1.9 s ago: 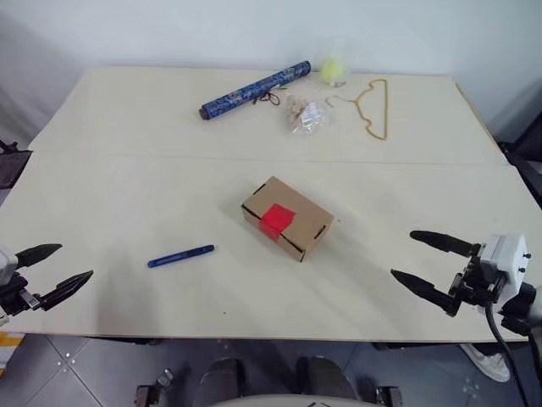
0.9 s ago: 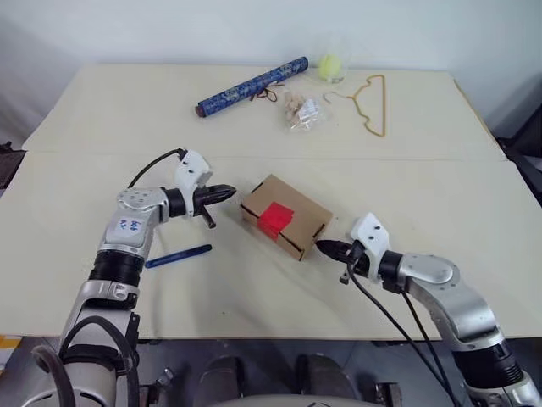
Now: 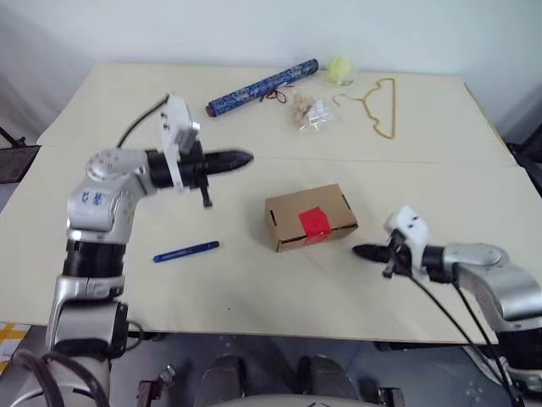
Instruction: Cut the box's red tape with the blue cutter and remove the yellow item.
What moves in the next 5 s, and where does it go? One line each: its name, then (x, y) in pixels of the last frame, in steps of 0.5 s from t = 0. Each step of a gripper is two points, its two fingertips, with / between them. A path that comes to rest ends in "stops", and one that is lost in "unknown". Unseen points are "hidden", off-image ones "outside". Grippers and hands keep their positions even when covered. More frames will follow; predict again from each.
cardboard box with red tape: (310, 218) (311, 217) (328, 223) (328, 225) (329, 225) (328, 225) (326, 225) (327, 226) (331, 227) (335, 228) (338, 228)
blue cutter: (186, 252) (186, 252) (186, 252) (183, 253) (185, 252) (185, 252) (183, 253) (185, 254) (198, 254) (241, 265) (294, 285)
left gripper: (252, 155)/(253, 159) (279, 204)/(279, 208) (305, 237)/(305, 240) (225, 200)/(231, 216) (87, 236)/(107, 263) (98, 248)/(113, 277) (162, 243)/(168, 273) (179, 251)/(180, 263) (192, 252)/(193, 259) (235, 261)/(236, 269) (287, 281)/(288, 289)
right gripper: (353, 248)/(352, 250) (324, 241)/(324, 243) (354, 229)/(354, 232) (390, 219)/(383, 239) (370, 239)/(364, 294) (368, 250)/(364, 312) (368, 256)/(365, 316) (369, 249)/(363, 308) (364, 240)/(358, 298) (372, 246)/(368, 301) (375, 269)/(373, 311)

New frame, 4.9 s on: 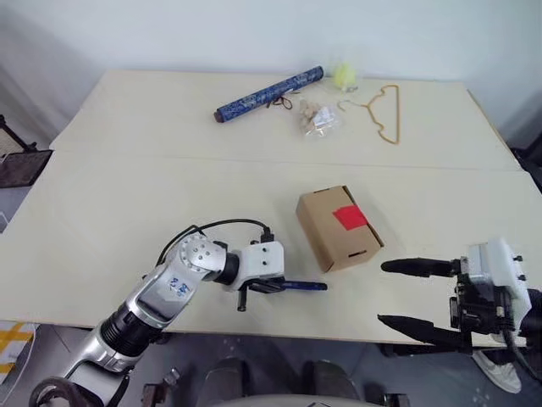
blue cutter: (292, 285) (303, 283) (308, 284) (310, 284) (311, 285) (313, 279) (320, 268) (330, 263) stops
left gripper: (285, 282)/(285, 289) (295, 280)/(296, 288) (301, 280)/(302, 288) (304, 281)/(305, 288) (306, 282)/(307, 289) (305, 275)/(304, 283) (310, 263)/(308, 271) (320, 257)/(318, 266) (326, 253)/(324, 264) (323, 253)/(321, 269) (319, 252)/(317, 274)
right gripper: (380, 266)/(378, 316) (353, 281)/(353, 292) (340, 281)/(340, 284) (323, 281)/(324, 285) (307, 288)/(308, 293) (335, 279)/(333, 293) (359, 266)/(356, 283) (342, 261)/(340, 270) (330, 259)/(330, 263) (338, 261)/(338, 266) (346, 264)/(346, 268)

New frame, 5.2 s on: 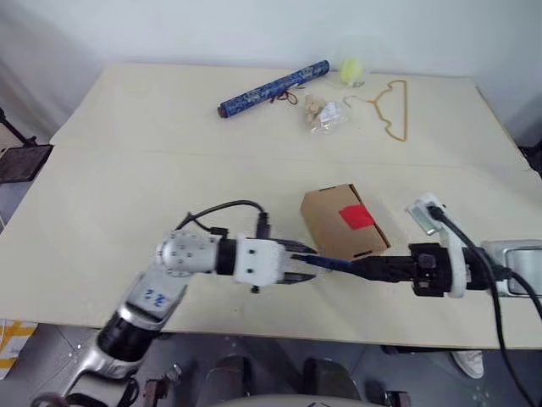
blue cutter: (333, 264) (371, 239) (410, 212) (410, 191) (390, 193) (389, 192) (389, 188) (390, 194) (391, 204) (395, 209) (407, 215)
left gripper: (318, 252)/(316, 276) (299, 235)/(298, 263) (333, 213)/(333, 224) (345, 200)/(345, 203) (345, 207)/(345, 211) (347, 208)/(347, 211) (348, 209)/(348, 212) (347, 209)/(347, 212) (347, 208)/(347, 212) (352, 207)/(352, 210) (351, 206)/(351, 210)
right gripper: (350, 265)/(350, 269) (389, 242)/(388, 247) (426, 215)/(425, 220) (421, 193)/(420, 198) (399, 195)/(399, 199) (396, 193)/(396, 197) (396, 189)/(396, 193) (396, 195)/(396, 199) (396, 205)/(396, 209) (402, 211)/(401, 215) (417, 220)/(415, 224)

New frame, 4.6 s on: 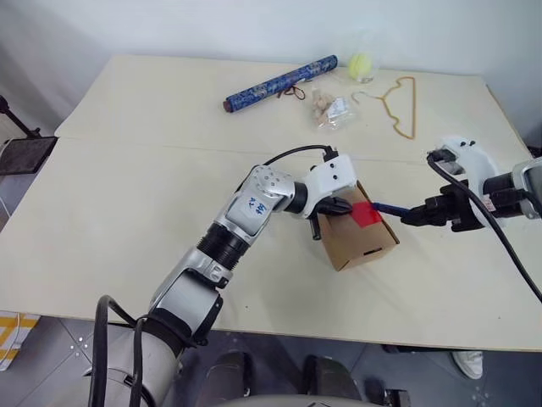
cardboard box with red tape: (353, 225) (350, 225) (347, 224) (342, 223) (341, 223) (339, 224) (329, 229) (319, 236) (309, 248) (311, 249) (313, 249)
blue cutter: (395, 211) (410, 215) (428, 214) (461, 192) (430, 220) (424, 225) (423, 225) (422, 225) (423, 225) hidden (429, 227)
left gripper: (352, 207)/(352, 210) (351, 206)/(351, 209) (334, 202)/(334, 206) (255, 187)/(255, 191) (236, 206)/(236, 209) (233, 219)/(233, 222) (266, 229)/(266, 231) (287, 240)/(287, 243) (276, 247)/(276, 250) (306, 224)/(306, 228) (314, 233)/(314, 236)
right gripper: (402, 215)/(401, 220) (421, 221)/(419, 225) (440, 222)/(438, 226) (465, 206)/(461, 209) (429, 212)/(421, 219) (408, 206)/(398, 216) (375, 228)/(371, 235) (347, 248)/(347, 251) (344, 250)/(340, 256) (361, 229)/(340, 243) (360, 237)/(339, 246)

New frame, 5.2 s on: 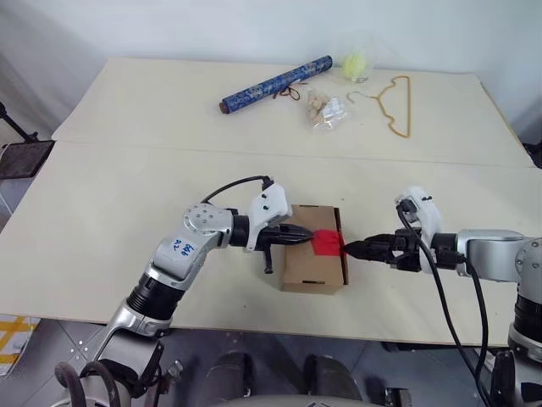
left gripper: (313, 234)/(313, 237) (314, 237)/(314, 239) (320, 240)/(320, 242) (321, 241)/(321, 244) (321, 242)/(321, 245) (319, 243)/(319, 246) (317, 243)/(317, 246) stops
right gripper: (364, 241)/(343, 248) (361, 230)/(339, 242) (370, 232)/(346, 246) (372, 234)/(347, 248) (375, 235)/(350, 249) (389, 244)/(364, 257) (418, 239)/(388, 248) (372, 239)/(346, 256) (373, 238)/(348, 257) (361, 243)/(345, 256) (350, 247)/(342, 255)

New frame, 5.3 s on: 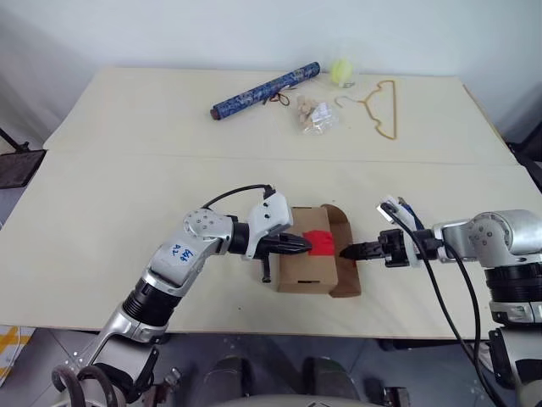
cardboard box with red tape: (316, 251) (315, 251) (323, 247) (342, 226) (338, 221) (334, 216) (333, 212) (335, 209) (333, 208) stops
left gripper: (313, 244)/(313, 247) (312, 244)/(312, 247) (316, 240)/(316, 242) (312, 215)/(312, 217) (303, 221)/(303, 224) (295, 228)/(295, 231) (288, 225)/(288, 227) (296, 208)/(296, 211) (321, 191)/(321, 194) (308, 206)/(308, 209) (308, 217)/(308, 220)
right gripper: (343, 250)/(340, 254) (336, 250)/(333, 254) (344, 248)/(341, 252) (361, 226)/(357, 230) (353, 217)/(349, 221) (345, 208)/(341, 212) (344, 202)/(341, 207) (349, 197)/(346, 202) (350, 193)/(346, 199) (351, 193)/(347, 198) (356, 193)/(352, 198)

